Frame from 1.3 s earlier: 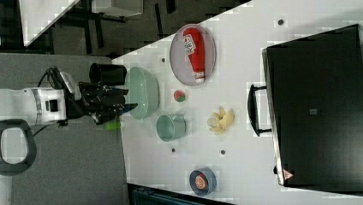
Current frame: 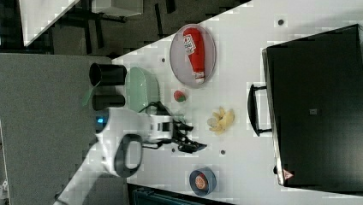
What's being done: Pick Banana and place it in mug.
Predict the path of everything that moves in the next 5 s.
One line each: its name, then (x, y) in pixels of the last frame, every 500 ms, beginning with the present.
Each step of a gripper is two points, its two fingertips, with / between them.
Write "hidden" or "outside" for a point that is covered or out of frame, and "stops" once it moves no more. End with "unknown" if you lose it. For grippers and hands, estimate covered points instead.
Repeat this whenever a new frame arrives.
peeled yellow toy banana: (221, 121) (221, 121) (215, 120) (204, 120) (193, 119) (167, 115) (137, 118) (138, 122) (142, 126) (149, 128) (158, 129)
black robot gripper: (206, 146)/(193, 128) (216, 126)/(208, 122) (215, 119)/(211, 120) (208, 122)/(203, 122) (200, 124)/(196, 123) (175, 122)/(171, 121) (146, 124)/(142, 123) (146, 128)/(142, 127) (149, 131)/(145, 131) (146, 130)/(137, 126) (141, 127)/(125, 117)

